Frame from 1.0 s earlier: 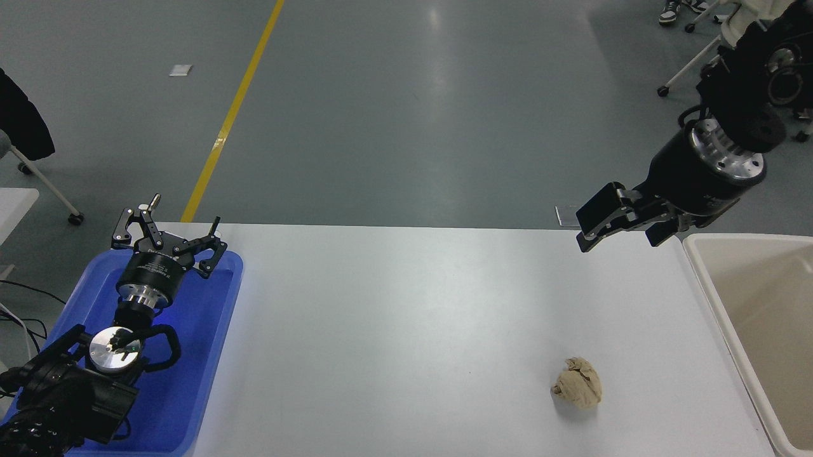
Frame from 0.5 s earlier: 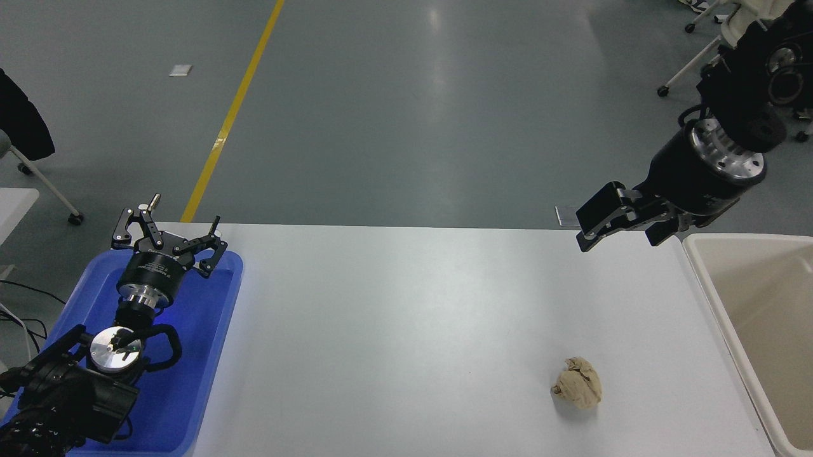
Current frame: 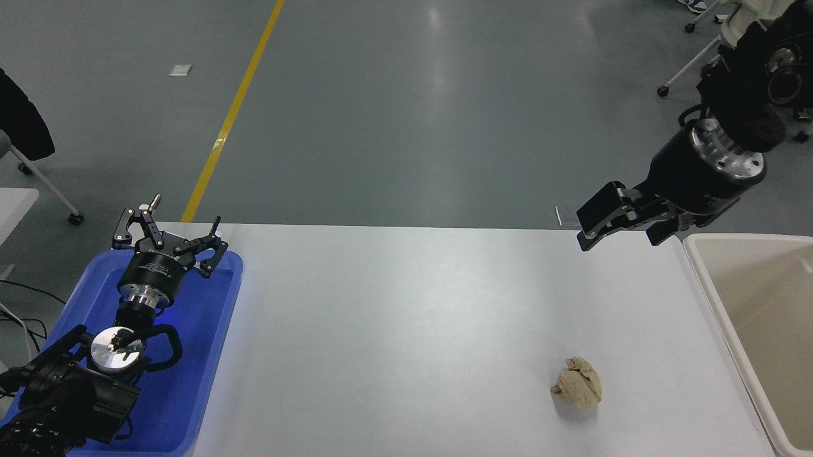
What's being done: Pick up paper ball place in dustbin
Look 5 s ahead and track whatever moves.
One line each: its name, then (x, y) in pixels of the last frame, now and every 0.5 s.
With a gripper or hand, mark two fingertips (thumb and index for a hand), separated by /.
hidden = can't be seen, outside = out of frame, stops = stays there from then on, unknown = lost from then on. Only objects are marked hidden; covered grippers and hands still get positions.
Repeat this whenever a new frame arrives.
crumpled brown paper ball: (578, 383) (578, 383) (578, 383) (578, 383) (578, 383) (578, 383) (578, 383) (578, 383) (578, 386) (594, 395) (611, 310)
robot's right gripper: (586, 245)/(650, 241) (591, 241)/(654, 240) (601, 236)/(664, 236) (596, 264)/(657, 266) (588, 317)/(643, 322) (589, 344)/(642, 353) (569, 365)/(620, 377) (557, 372)/(605, 386) (568, 374)/(596, 382) (592, 386)/(592, 386) (607, 300)/(607, 300)

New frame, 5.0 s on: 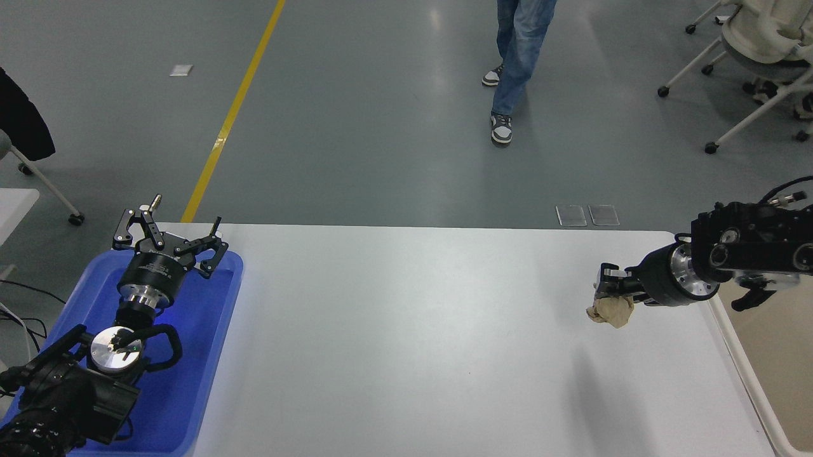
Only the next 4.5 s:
crumpled brown paper ball: (611, 308) (653, 236) (688, 209) (767, 218) (803, 259) (806, 297) (791, 321) hidden hidden hidden
person's left hand: outside outside (494, 15)/(498, 23) (407, 30)/(412, 37) (310, 76)/(318, 84) (261, 83)/(269, 92) (155, 36)/(165, 43) (112, 43)/(121, 52) (117, 53)/(127, 62) (128, 66)/(137, 75)
robot's right gripper: (607, 298)/(607, 298) (647, 225)/(647, 225) (667, 194)/(667, 194) (758, 201)/(758, 201) outside outside outside (807, 287)/outside (726, 199)/(728, 247) (713, 78)/(675, 125)

